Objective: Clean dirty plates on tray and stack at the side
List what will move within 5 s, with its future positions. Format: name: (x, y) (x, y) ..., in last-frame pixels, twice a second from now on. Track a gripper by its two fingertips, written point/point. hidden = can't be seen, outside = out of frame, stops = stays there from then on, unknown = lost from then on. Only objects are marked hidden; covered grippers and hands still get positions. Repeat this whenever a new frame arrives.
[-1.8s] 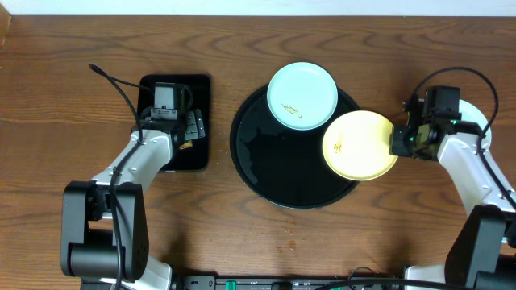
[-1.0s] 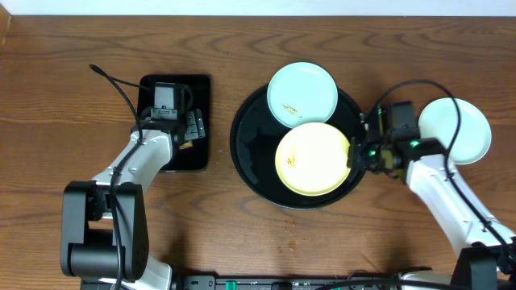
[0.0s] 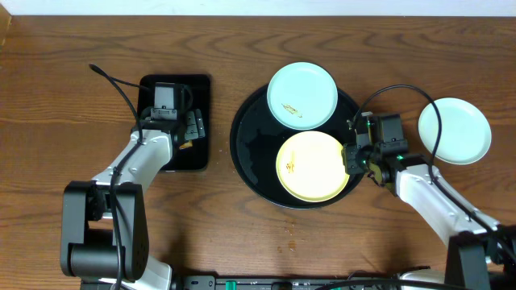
orange and green sponge: (182, 141) hidden hidden hidden hidden hidden (187, 136) hidden hidden (161, 84) (163, 90)
robot's left gripper: (160, 126)/(192, 122) (160, 126)/(192, 122) (160, 125)/(192, 120) (169, 137)/(189, 134) (166, 129)/(193, 124) (165, 121)/(192, 115) (166, 112)/(189, 108) (180, 125)/(187, 124) (158, 92)/(160, 92) (155, 91)/(158, 90) (158, 99)/(160, 98)
robot's right gripper: (342, 154)/(354, 152) (345, 165)/(349, 165) (345, 162)/(345, 162) (345, 162)/(345, 162) (344, 162)/(345, 162) (343, 162)/(345, 162) (343, 162)/(345, 162) (342, 162)/(345, 162) (342, 162)/(345, 162) (333, 162)/(347, 162) (335, 162)/(346, 162)

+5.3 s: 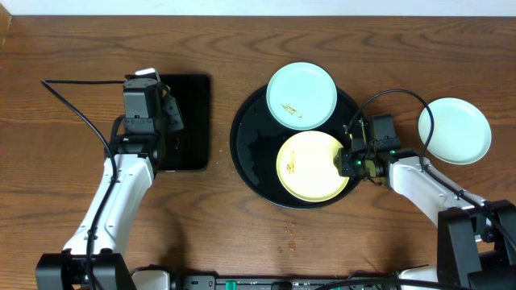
orange and green sponge: (164, 93) (166, 95) (172, 94) (232, 108) (275, 129) (284, 149) (290, 164) (291, 164) (292, 165) (293, 168) (295, 170)
robot's left gripper: (159, 106)/(161, 105) (161, 107)/(163, 107) (169, 102)/(171, 102) (226, 105)/(229, 105) (292, 157)/(294, 158) (297, 158)/(299, 159) (291, 152)/(293, 152) (290, 155)/(292, 155) (296, 155)/(298, 155) (294, 160)/(295, 161) (293, 163)/(295, 163)

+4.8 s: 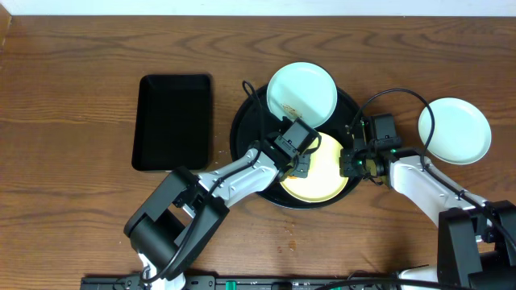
orange and green sponge: (294, 169) (296, 173) (317, 171) (304, 165) (283, 157) (294, 172) (288, 170) (285, 173) (288, 186) (274, 158) (192, 135)
robot's left gripper: (293, 161)/(295, 161) (296, 165)/(298, 165) (321, 174)/(322, 174) (291, 142)/(292, 142) (286, 154)/(288, 154) (297, 167)/(299, 167) (287, 161)/(289, 162) (285, 167)/(287, 168) (294, 183)/(296, 184) (281, 133)/(283, 133) (176, 128)/(178, 127)

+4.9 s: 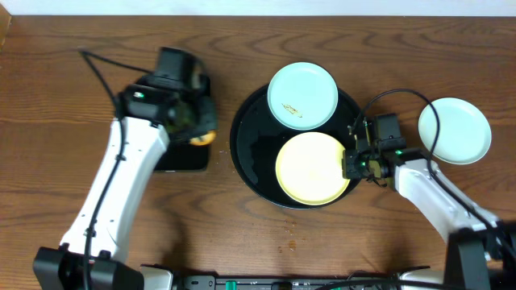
yellow plate: (313, 168) (315, 155) (309, 125) (309, 118) (299, 148) (297, 164) stops
orange and green sponge: (202, 135) (155, 139) (157, 141) (157, 142) (159, 142) (159, 143) (165, 136) (175, 124) (183, 135) (184, 140) (183, 142)
robot's left gripper: (193, 125)/(195, 125) (149, 131)/(153, 130) (150, 134)/(155, 132) (152, 134)/(155, 132) (153, 135)/(156, 134) (153, 135)/(155, 134) (170, 127)/(172, 127) (173, 109)/(175, 108) (164, 124)/(189, 120) (175, 120)/(177, 120) (176, 132)/(178, 132)
robot's right gripper: (348, 162)/(348, 162) (346, 140)/(346, 140) (326, 117)/(326, 117) (332, 116)/(332, 116) (333, 146)/(333, 146) (323, 165)/(337, 166) (328, 159)/(343, 158) (320, 169)/(330, 167) stops

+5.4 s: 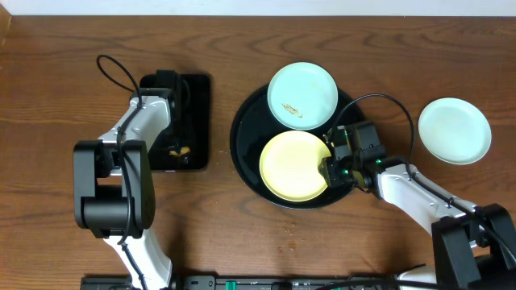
yellow plate: (295, 165) (295, 165) (296, 170) (307, 159) (308, 159) (310, 162) (311, 166) (309, 165) (306, 160) (301, 162) (296, 164)
orange and green sponge: (180, 147) (181, 145) (178, 139) (172, 127) (178, 124) (184, 129) (188, 139) (190, 143) (190, 143) (208, 139) (226, 134)
robot's left gripper: (174, 146)/(179, 145) (174, 134)/(181, 133) (172, 122)/(174, 122) (168, 112)/(170, 112) (180, 115)/(182, 115) (175, 95)/(177, 95) (188, 125)/(189, 125) (188, 128)/(190, 128) (188, 127)/(190, 127) (188, 126)/(190, 126) (208, 121)/(210, 120)
robot's right gripper: (319, 169)/(330, 167) (324, 166)/(329, 165) (329, 161)/(329, 161) (342, 148)/(342, 148) (343, 152)/(343, 152) (343, 151)/(343, 151) (336, 155)/(347, 155) (336, 156)/(342, 156) (340, 148)/(340, 148) (341, 146)/(341, 146) (336, 149)/(336, 149)

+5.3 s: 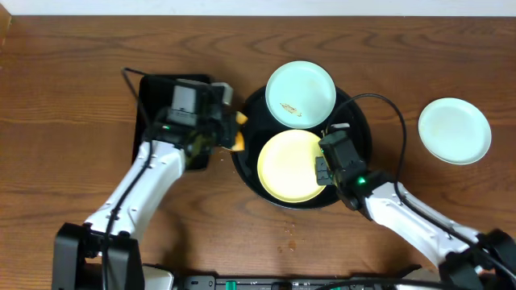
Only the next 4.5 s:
orange and green sponge: (236, 131) (287, 155) (301, 171) (295, 168) hidden (302, 168) hidden hidden hidden hidden
robot's left gripper: (237, 126)/(238, 127) (287, 150)/(289, 150) (304, 167)/(305, 167) (292, 159)/(294, 159) (287, 136)/(289, 137) (302, 161)/(304, 161) (288, 150)/(290, 150) (267, 133)/(269, 133) (263, 155)/(264, 156) (265, 143)/(266, 144)

